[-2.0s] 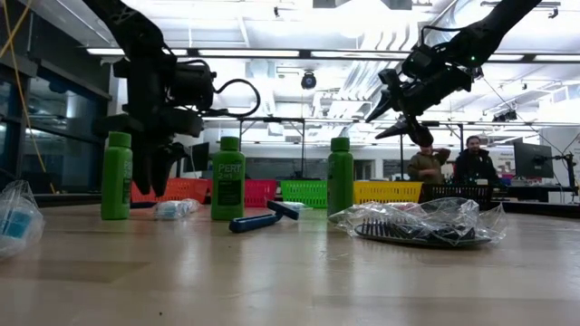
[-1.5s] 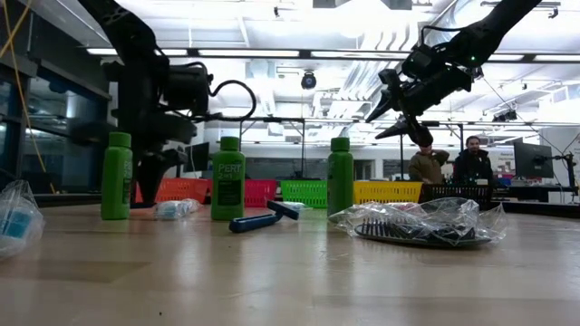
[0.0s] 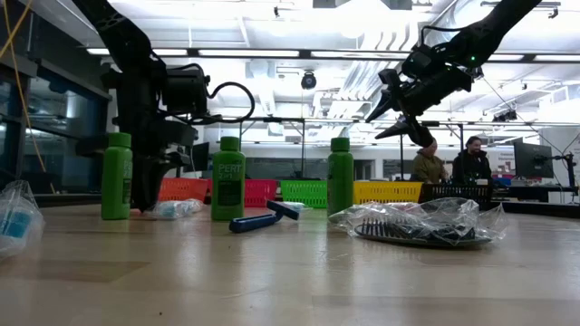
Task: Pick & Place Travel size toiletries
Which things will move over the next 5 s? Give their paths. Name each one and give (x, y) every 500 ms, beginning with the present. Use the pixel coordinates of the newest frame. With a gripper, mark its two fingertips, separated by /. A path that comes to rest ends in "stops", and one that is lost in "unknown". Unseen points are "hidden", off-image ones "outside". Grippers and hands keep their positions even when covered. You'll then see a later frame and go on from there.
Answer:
blue disposable razor: (140, 206) (191, 144) (241, 83) (264, 54) (270, 47) (277, 46) (285, 52) (311, 67) (392, 110) (433, 141) hidden
robot's left gripper: (142, 216)/(138, 216) (174, 172)/(172, 172) (259, 69)/(260, 68) (272, 43)/(273, 41) (276, 38)/(277, 36) (278, 33)/(278, 31) (280, 35)/(280, 28) (270, 52)/(273, 35) (266, 58)/(270, 42) (266, 62)/(270, 46) (266, 65)/(270, 48)
robot's right gripper: (366, 122)/(375, 137) (366, 119)/(373, 134) (333, 88)/(335, 99) (301, 53)/(302, 67) (272, 47)/(273, 62) (266, 48)/(266, 58) (265, 50)/(265, 52) (305, 87)/(306, 88) (414, 130)/(416, 130) (450, 155)/(451, 154) (465, 168)/(466, 167)

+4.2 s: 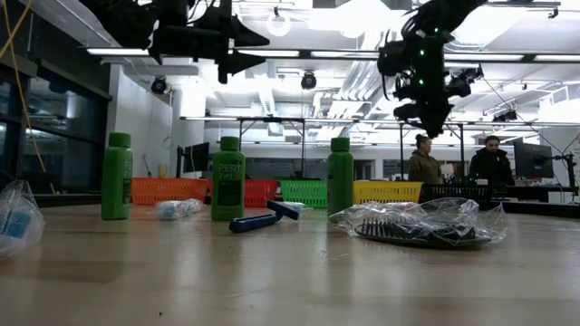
blue disposable razor: (420, 125) (441, 152) hidden hidden hidden hidden hidden hidden hidden hidden hidden
robot's left gripper: (266, 59)/(270, 43) (266, 65)/(270, 48) (266, 64)/(270, 47) (266, 66)/(270, 49) (266, 67)/(270, 49) (266, 67)/(270, 48) (267, 77)/(273, 58) (252, 77)/(266, 61) (251, 72)/(268, 53) (256, 88)/(279, 66) (269, 112)/(302, 93)
robot's right gripper: (435, 139)/(436, 138) (462, 164)/(464, 163) (467, 170)/(467, 169) (466, 173)/(467, 169) (452, 165)/(458, 159) (422, 155)/(431, 154) (395, 115)/(402, 117) (390, 88)/(397, 90) (395, 58)/(399, 64) (411, 41)/(414, 48) (415, 39)/(417, 46)

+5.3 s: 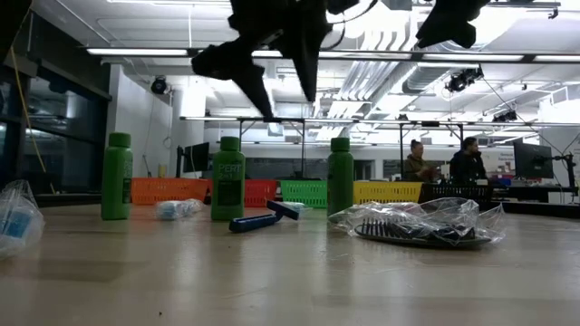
blue disposable razor: (264, 218) (264, 218) (264, 218) (264, 218) (267, 207) (276, 178) (317, 87) (372, 15) (374, 15) stops
robot's left gripper: (272, 122)/(311, 105) (240, 185)/(287, 180) (223, 217)/(270, 220) (224, 227)/(259, 230) (236, 229)/(241, 229) (250, 182)/(255, 181) (300, 83)/(303, 81) (364, 35)/(367, 32) (367, 37)/(369, 34) (373, 30)/(376, 27) (374, 29)/(376, 26)
robot's right gripper: (416, 40)/(418, 47) (416, 40)/(417, 47) (416, 39)/(417, 46) (416, 39)/(417, 46) (416, 40)/(417, 46) (417, 41)/(418, 47) (428, 30)/(423, 42) (410, 37)/(404, 51) (386, 18)/(379, 32) outside/(363, 22) (367, 7)/(366, 9)

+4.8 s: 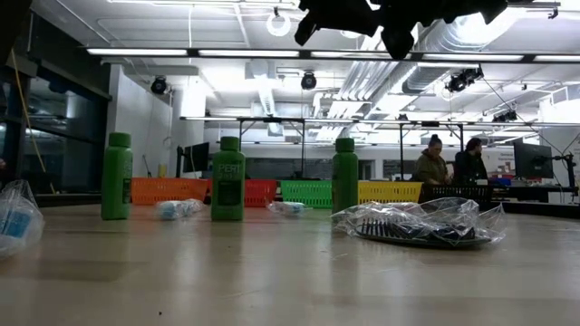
blue disposable razor: (377, 14) (378, 19) (388, 45) (422, 89) (436, 129) (450, 169) hidden hidden hidden hidden hidden
robot's left gripper: (374, 29)/(376, 26) (370, 35)/(378, 24) (330, 45)/(343, 29) (287, 47)/(299, 36) (256, 64)/(266, 58) (247, 69)/(256, 64) (241, 66)/(250, 60) (241, 66)/(250, 60) (241, 66)/(251, 60) (240, 66)/(249, 61) (231, 69)/(240, 64)
robot's right gripper: (368, 3)/(363, 16) (367, 10)/(366, 13) (369, 49)/(370, 50) (421, 100)/(422, 100) (445, 157)/(446, 155) (455, 170)/(458, 163) (478, 134)/(486, 133) (561, 96)/(553, 105) outside (577, 111)/(568, 127) (545, 93)/(536, 113)

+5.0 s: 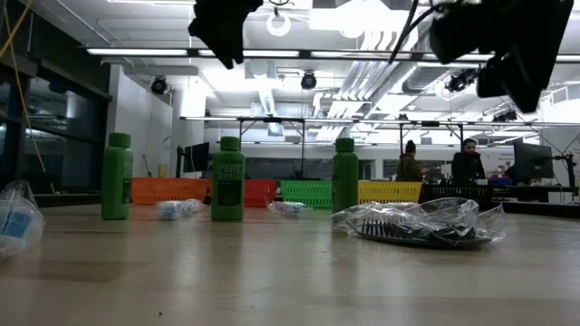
green shampoo bottle: hidden hidden hidden hidden hidden hidden hidden hidden hidden (575, 182) (485, 78)
robot's left gripper: (231, 69)/(240, 64) (219, 71)/(223, 68) (219, 71)/(222, 68) (222, 71)/(223, 68) (217, 72)/(219, 69) (215, 72)/(216, 69) (215, 72)/(216, 69) (214, 72)/(216, 69) (214, 72)/(217, 69) (214, 72)/(217, 69) (230, 69)/(237, 65)
robot's right gripper: (545, 93)/(536, 113) (516, 85)/(545, 90) outside outside outside outside outside (567, 238)/outside outside (574, 219)/outside (469, 117)/(473, 117)

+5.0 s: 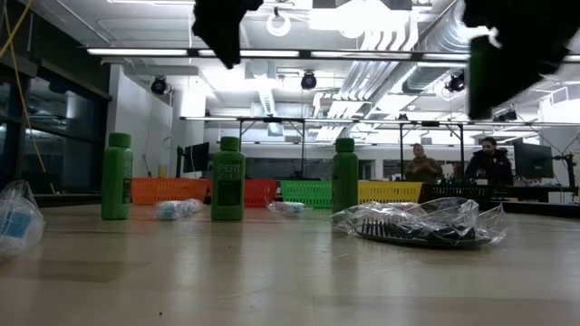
green shampoo bottle: (485, 78) (405, 54) (359, 54) (343, 52) (334, 44) (330, 38) (328, 38) (310, 61) (263, 117) (217, 173) (189, 206)
plastic-wrapped blue and white toiletry: (178, 209) (178, 209) (178, 209) (178, 209) (178, 209) (178, 209) (178, 209) (173, 209) (161, 209) (149, 209) (141, 209)
plastic-wrapped blue and white toiletry: (289, 208) (289, 208) (289, 208) (289, 208) (289, 208) (289, 208) (289, 208) (317, 209) (388, 210) (458, 211) (500, 212)
robot's left gripper: (230, 69)/(237, 65) (276, 60)/(283, 52) (312, 44)/(316, 29) (330, 50)/(337, 28) (334, 53)/(342, 28) (334, 54)/(343, 30) (338, 48)/(345, 27) (341, 42)/(345, 27) (340, 42)/(343, 33) (320, 68)/(322, 65) (230, 111)/(233, 98)
robot's right gripper: (469, 117)/(473, 117) (376, 72)/(379, 83) (335, 71)/(338, 83) (317, 68)/(318, 81) (311, 57)/(311, 69) (308, 46)/(307, 60) (308, 46)/(306, 60) (309, 49)/(308, 63) (313, 51)/(311, 72) (341, 79)/(344, 98) (357, 89)/(361, 105)

